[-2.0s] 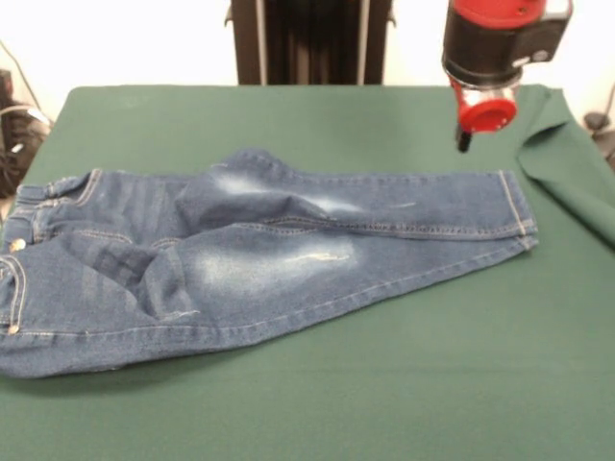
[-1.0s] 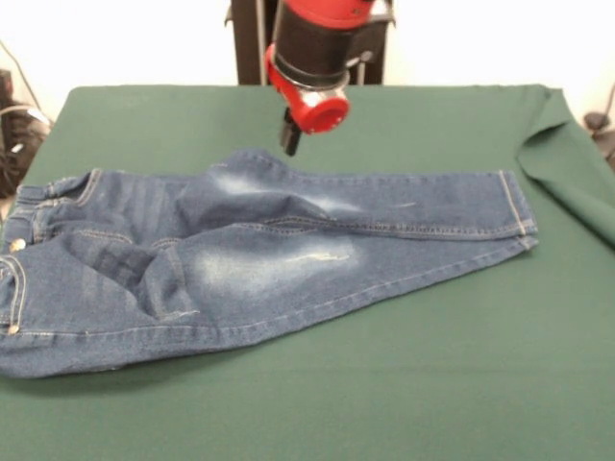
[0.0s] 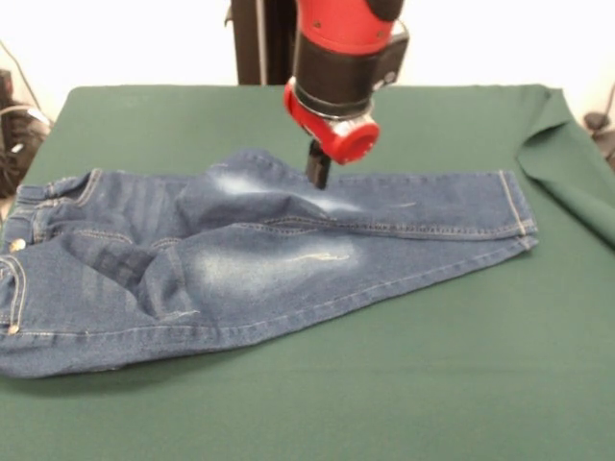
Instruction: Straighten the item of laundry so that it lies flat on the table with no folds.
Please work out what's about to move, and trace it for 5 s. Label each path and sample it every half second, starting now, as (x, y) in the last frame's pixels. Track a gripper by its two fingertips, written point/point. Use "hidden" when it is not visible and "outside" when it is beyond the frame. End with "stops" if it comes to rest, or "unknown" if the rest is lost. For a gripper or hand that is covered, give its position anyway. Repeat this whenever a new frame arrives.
blue jeans: (231, 259) (231, 259) (231, 259) (231, 259) (233, 260) (236, 262) (239, 263) (242, 263) (246, 263) (253, 263) (263, 263)
gripper: (312, 184)/(312, 184) (351, 197)/(351, 197) (358, 217)/(358, 217) (358, 218)/(358, 218) (362, 217)/(362, 217) (378, 217)/(378, 217) (389, 219)/(389, 219) (400, 221)/(400, 221) (404, 221)/(404, 221) (422, 223)/(422, 223) (447, 226)/(447, 226)

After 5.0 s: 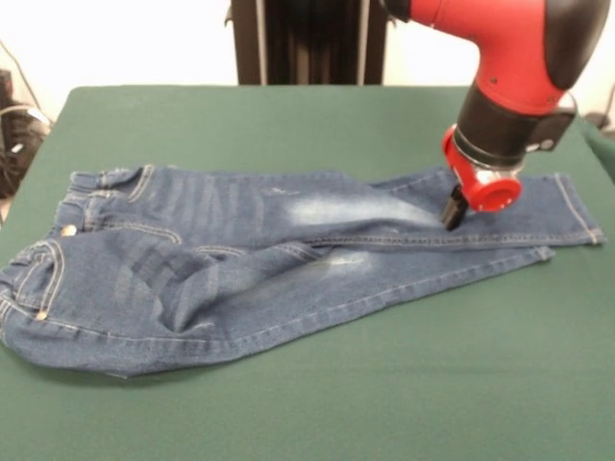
gripper: (443, 226)/(443, 226) (447, 226)/(447, 226) (416, 214)/(416, 214) (391, 197)/(391, 197) (396, 182)/(396, 182) (363, 174)/(363, 174) (271, 184)/(271, 184) (263, 187)/(263, 187) (279, 194)/(279, 194) (266, 200)/(266, 200) (231, 204)/(231, 204)

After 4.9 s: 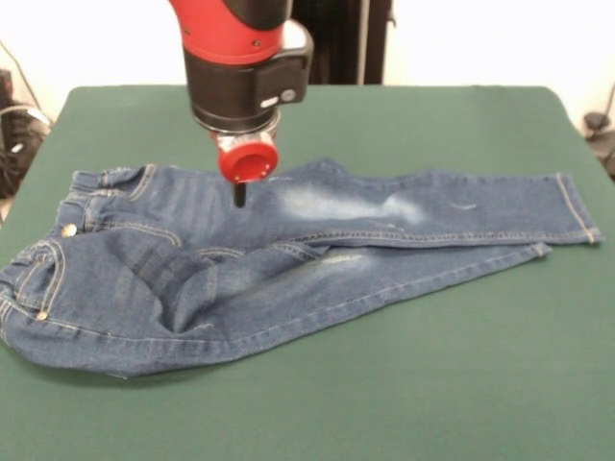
gripper: (240, 202)/(240, 202) (216, 208)/(216, 208) (222, 214)/(222, 214) (219, 218)/(219, 218) (195, 223)/(195, 223) (198, 236)/(198, 236) (217, 256)/(217, 256) (238, 273)/(238, 273) (279, 291)/(279, 291) (344, 290)/(344, 290) (356, 284)/(356, 284)

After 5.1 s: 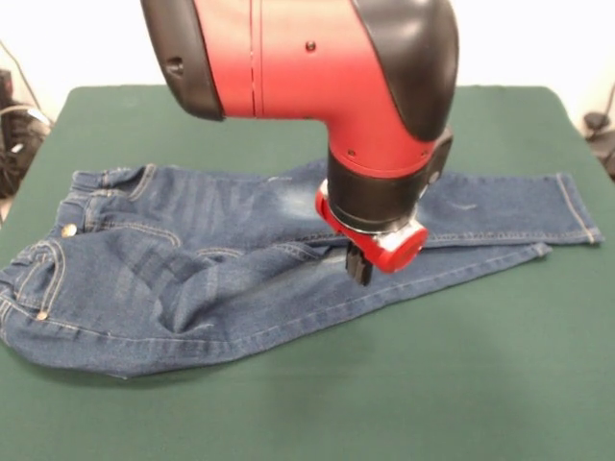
blue jeans: (263, 261) (263, 261) (263, 261) (266, 262) (269, 263) (271, 264) (273, 266) (275, 268) (278, 270) (282, 273) (286, 274)
gripper: (357, 283)/(357, 283) (363, 291)/(363, 291) (364, 292)/(364, 292) (375, 297)/(375, 297) (394, 308)/(394, 308) (399, 314)/(399, 314) (401, 318)/(401, 318) (405, 323)/(405, 323) (409, 335)/(409, 335) (419, 350)/(419, 350) (447, 354)/(447, 354)

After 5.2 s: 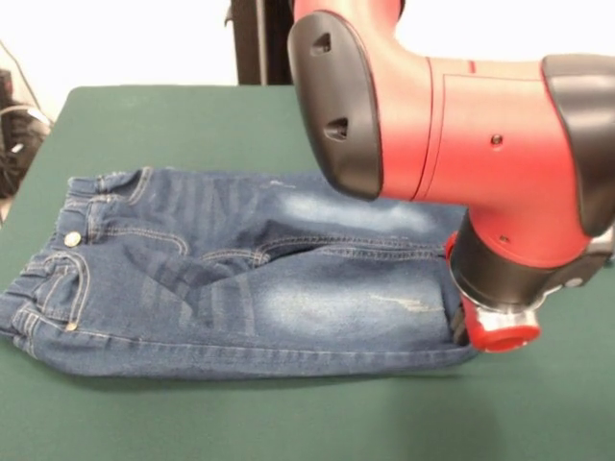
gripper: (457, 342)/(457, 342) (478, 346)/(478, 346) (502, 343)/(502, 343) (477, 300)/(477, 300) (463, 302)/(463, 302) (463, 311)/(463, 311) (429, 292)/(429, 292) (399, 262)/(399, 262) (406, 260)/(406, 260) (420, 268)/(420, 268) (446, 276)/(446, 276)

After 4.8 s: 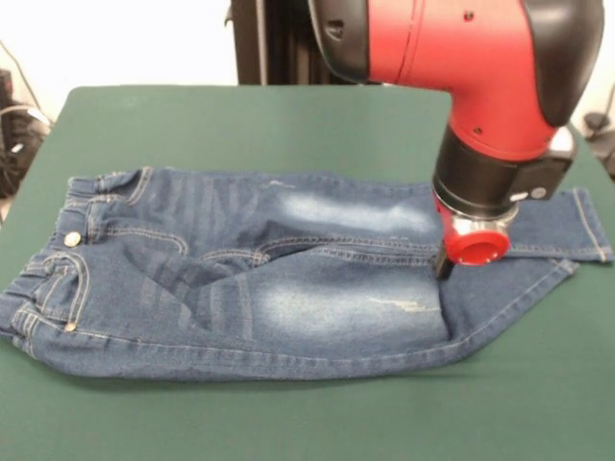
blue jeans: (287, 275) (287, 275) (287, 275) (288, 276) (290, 279) (292, 280) (296, 281) (300, 283) (304, 287) (307, 290) (309, 292)
gripper: (436, 274)/(436, 274) (462, 277)/(462, 277) (472, 279)/(472, 279) (476, 293)/(476, 293) (480, 306)/(480, 306) (488, 314)/(488, 314) (502, 320)/(502, 320) (535, 342)/(535, 342) (556, 366)/(556, 366) (566, 378)/(566, 378) (575, 379)/(575, 379)

